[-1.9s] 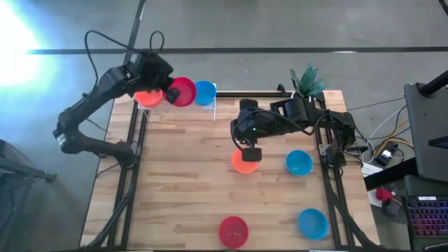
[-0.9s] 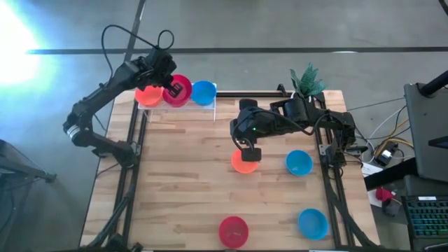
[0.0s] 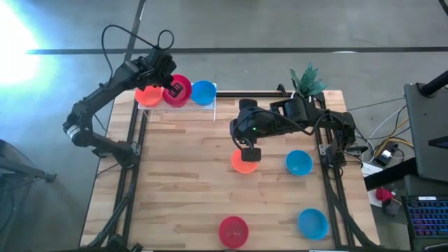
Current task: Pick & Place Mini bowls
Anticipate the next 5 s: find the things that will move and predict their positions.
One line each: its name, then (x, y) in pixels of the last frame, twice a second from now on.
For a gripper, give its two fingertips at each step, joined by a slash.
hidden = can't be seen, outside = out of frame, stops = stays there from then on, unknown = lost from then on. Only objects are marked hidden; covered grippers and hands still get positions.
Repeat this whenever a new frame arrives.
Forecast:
blue mini bowl: (299, 163) (299, 163) (299, 163) (299, 163) (299, 163) (299, 163) (299, 163) (299, 163) (299, 163) (297, 162) (292, 156)
robot's left gripper: (170, 77)/(170, 78) (169, 77)/(171, 79) (165, 72)/(167, 74) (161, 80)/(162, 82) (170, 102)/(170, 102) (178, 116)/(178, 116) stops
robot's right gripper: (233, 135)/(233, 132) (233, 135)/(233, 132) (233, 135)/(233, 132) (233, 135)/(233, 132) (240, 137)/(240, 134) (252, 147)/(254, 144) (271, 158)/(273, 155) (285, 165)/(286, 163) (287, 168)/(289, 167) (286, 170)/(288, 168) (285, 166)/(285, 166)

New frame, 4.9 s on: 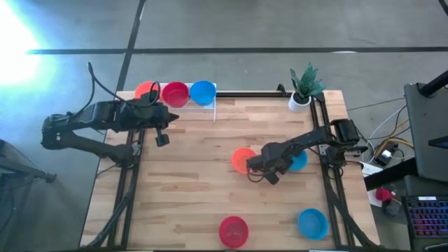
blue mini bowl: (295, 159) (282, 146) (269, 134) (261, 122) (249, 103) (232, 82) (221, 72) (215, 75) (211, 77) (207, 81) (204, 76)
robot's right gripper: (286, 168)/(287, 167) (276, 158)/(276, 158) (262, 146)/(262, 146) (255, 136)/(255, 136) (247, 117)/(247, 117) (232, 96)/(232, 96) (218, 87)/(218, 87) (219, 94)/(219, 94) (213, 93)/(213, 93) (210, 96)/(210, 96) (205, 92)/(205, 92)

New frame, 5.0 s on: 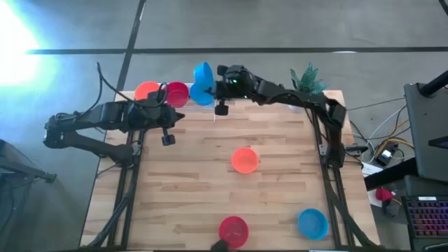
blue mini bowl: (204, 76) (204, 83) (203, 85) (203, 86) (203, 88) stops
robot's left gripper: (184, 115)/(184, 115) (183, 115)/(183, 115) (183, 115)/(183, 115) (183, 115)/(183, 115) (183, 115)/(183, 115) (183, 115)/(183, 115) (187, 121)/(187, 121) (206, 136)/(206, 136) (214, 140)/(214, 140) (221, 141)/(221, 142) (231, 143)/(231, 146)
robot's right gripper: (205, 92)/(205, 92) (207, 96)/(207, 96) (208, 100)/(208, 100) (208, 100)/(208, 99) (210, 100)/(208, 95) (212, 97)/(211, 92) (231, 115)/(231, 115) (242, 138)/(242, 138) (247, 141)/(247, 141) (252, 139)/(252, 139) (260, 134)/(260, 134)

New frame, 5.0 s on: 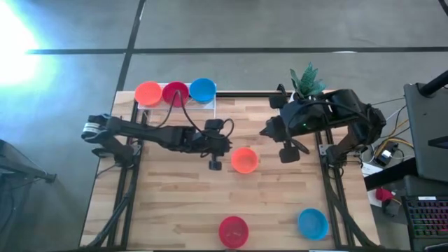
orange mini bowl: (245, 160) (245, 160) (245, 160) (245, 160) (243, 160) (232, 156) (212, 142) (188, 121) (167, 98) (156, 88) (151, 88)
robot's left gripper: (231, 143)/(231, 146) (236, 148)/(237, 153) (239, 145)/(241, 149) (238, 146)/(240, 151) (237, 149)/(238, 151) (230, 145)/(230, 146) (209, 129)/(209, 129) (182, 109)/(182, 109) (156, 87)/(156, 87) (137, 76)/(137, 76) (135, 79)/(135, 79)

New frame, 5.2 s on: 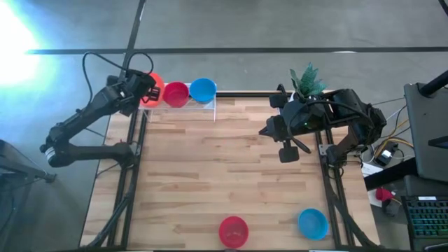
robot's left gripper: (137, 81)/(137, 81) (139, 82)/(139, 82) (138, 81)/(141, 82) (135, 78)/(140, 79) (146, 82)/(147, 83) (169, 112)/(169, 112) (190, 157)/(190, 158) (202, 182)/(202, 182) (207, 201)/(207, 201) (212, 211)/(211, 214) (225, 219)/(224, 223)
robot's right gripper: (260, 134)/(260, 134) (259, 134)/(259, 134) (259, 134)/(259, 134) (259, 134)/(259, 134) (259, 134)/(259, 134) (258, 148)/(258, 148) (255, 167)/(255, 167) (256, 177)/(256, 177) (256, 190)/(256, 190) (256, 207)/(256, 207) (257, 208)/(257, 208)

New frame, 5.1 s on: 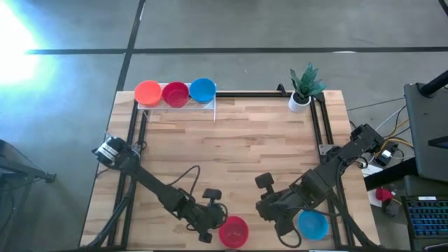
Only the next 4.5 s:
red mini bowl: (233, 232) (233, 231) (233, 231) (233, 231) (229, 229) (223, 219) (209, 177) (195, 134) (186, 113) (178, 92)
robot's left gripper: (227, 218)/(226, 222) (229, 214)/(229, 218) (230, 214)/(229, 218) (229, 214)/(229, 218) (228, 217)/(228, 221) (228, 210)/(228, 210) (215, 168)/(215, 168) (191, 122)/(191, 122) (171, 90)/(171, 90) (167, 83)/(167, 83)

